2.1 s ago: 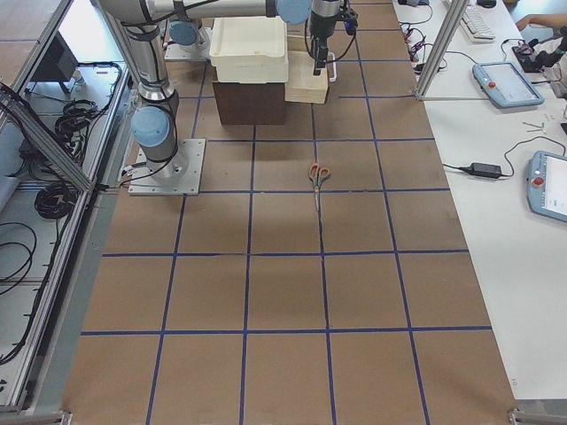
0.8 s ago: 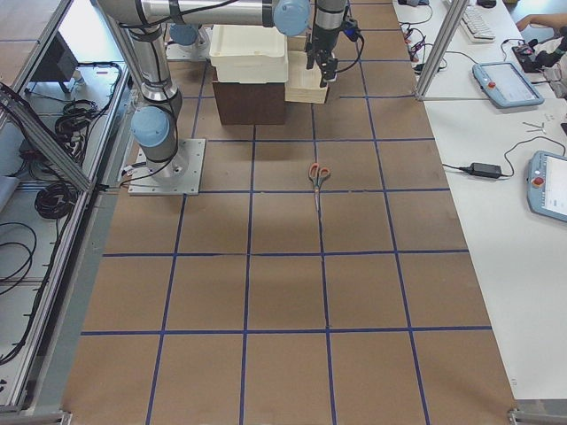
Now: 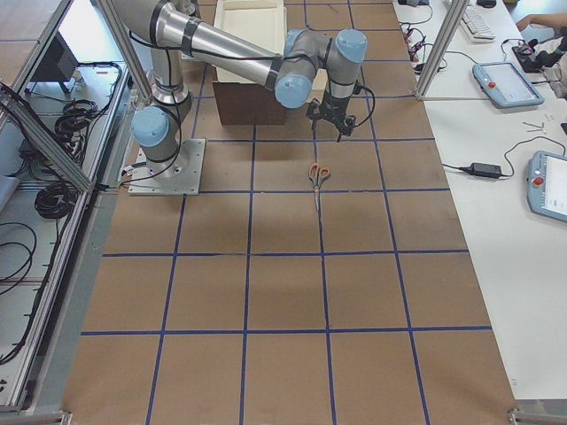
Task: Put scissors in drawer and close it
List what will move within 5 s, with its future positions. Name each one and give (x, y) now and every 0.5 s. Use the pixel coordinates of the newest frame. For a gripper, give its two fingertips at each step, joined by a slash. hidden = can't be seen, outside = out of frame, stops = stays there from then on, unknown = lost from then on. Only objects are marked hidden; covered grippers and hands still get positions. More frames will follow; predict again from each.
orange-handled scissors: (318, 182) (318, 182) (318, 182) (318, 182) (318, 182) (318, 182) (319, 183) (320, 184) (327, 165) (337, 136) (330, 103)
robot's right gripper: (315, 128)/(338, 139) (310, 157)/(335, 161) (308, 180)/(332, 179) (304, 184)/(328, 182) (304, 185)/(327, 182) (306, 188)/(327, 185) (310, 188)/(323, 186) (313, 187)/(322, 186) (325, 177)/(335, 176) (335, 138)/(345, 138) (328, 79)/(338, 79)

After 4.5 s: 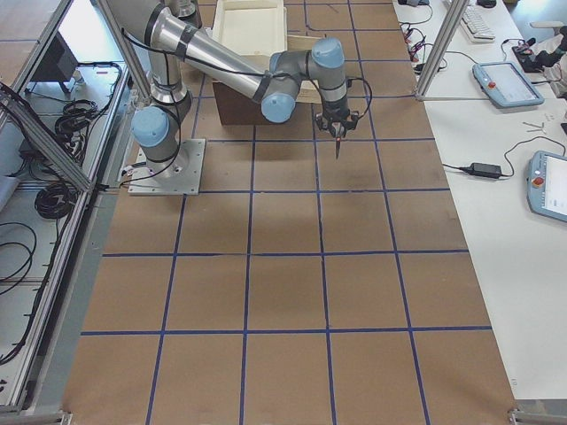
orange-handled scissors: (338, 135) (330, 102) (322, 69) (316, 51) (313, 53) (311, 56) (310, 59) (309, 62) (307, 65) stops
robot's right gripper: (336, 136)/(345, 135) (328, 77)/(337, 78) (311, 60)/(320, 59) (310, 53)/(318, 52) (307, 56)/(315, 56) (306, 60)/(314, 60) (305, 64)/(314, 65) (305, 65)/(313, 65) (302, 68)/(310, 69) stops

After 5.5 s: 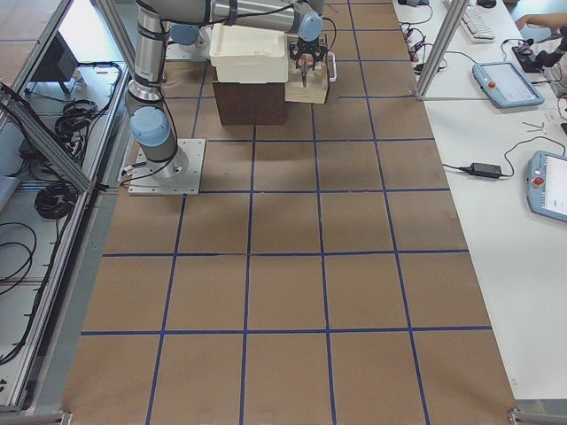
robot's left gripper: outside outside outside (337, 7)/(341, 16) (333, 20)/(339, 29) (329, 35)/(335, 42) (330, 34)/(336, 42) (330, 35)/(335, 43) (328, 35)/(334, 43) (324, 34)/(330, 42) (321, 33)/(327, 41)
robot's right gripper: (298, 68)/(312, 69) (300, 52)/(320, 53) (319, 47)/(340, 49) (320, 57)/(338, 66) (310, 56)/(319, 72) (310, 51)/(316, 68) (310, 50)/(315, 68) (309, 49)/(311, 67) stops

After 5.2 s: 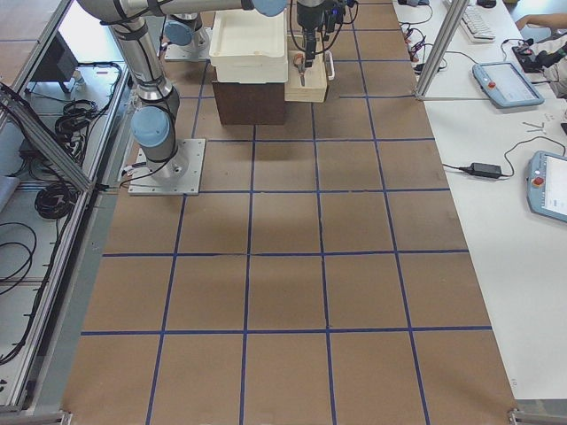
orange-handled scissors: (302, 67) (297, 67) (292, 67) (288, 66) (283, 66) hidden hidden hidden hidden hidden hidden
wooden drawer with white handle: (306, 69) (300, 69) (295, 68) (290, 68) (285, 68) (278, 68) (273, 68) stops
robot's left gripper: (319, 33)/(325, 41) (313, 33)/(319, 42) (309, 32)/(314, 41) (302, 30)/(308, 39) (297, 32)/(303, 42) (291, 32)/(297, 42) (285, 33)/(291, 44) (283, 33)/(290, 44) (303, 31)/(309, 41) (326, 11)/(331, 21) outside

